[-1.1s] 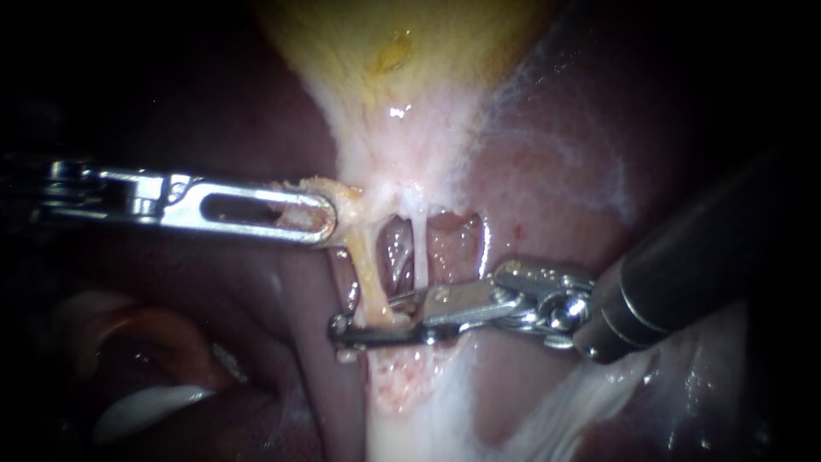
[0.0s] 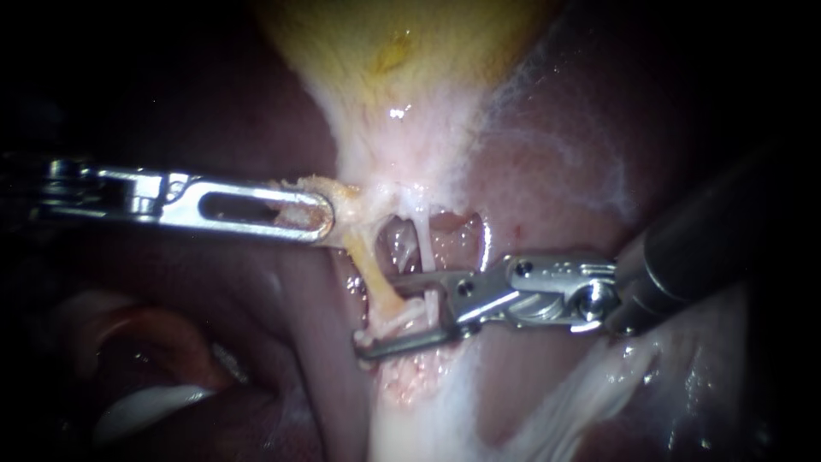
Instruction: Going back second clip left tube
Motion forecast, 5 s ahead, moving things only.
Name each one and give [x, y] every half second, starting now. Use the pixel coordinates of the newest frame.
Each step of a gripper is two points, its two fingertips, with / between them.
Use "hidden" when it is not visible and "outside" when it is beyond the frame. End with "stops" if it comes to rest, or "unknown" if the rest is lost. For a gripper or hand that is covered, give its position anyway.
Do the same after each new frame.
white plastic clip: [396, 316] [395, 320] [396, 326] [407, 328] [417, 330] [410, 332] [372, 329] stops
white plastic clip: [400, 331] [399, 334] [400, 341] [409, 343] [418, 345] [413, 346] [377, 348] stops
right gripper: [372, 290]/[359, 353] [386, 285]/[385, 359] [408, 272]/[409, 345] [423, 265]/[422, 339] [439, 257]/[435, 333] [437, 255]/[434, 334] [381, 280]/[381, 358] [377, 281]/[378, 361] [455, 246]/[458, 334] [493, 223]/[496, 307] [498, 226]/[503, 309]

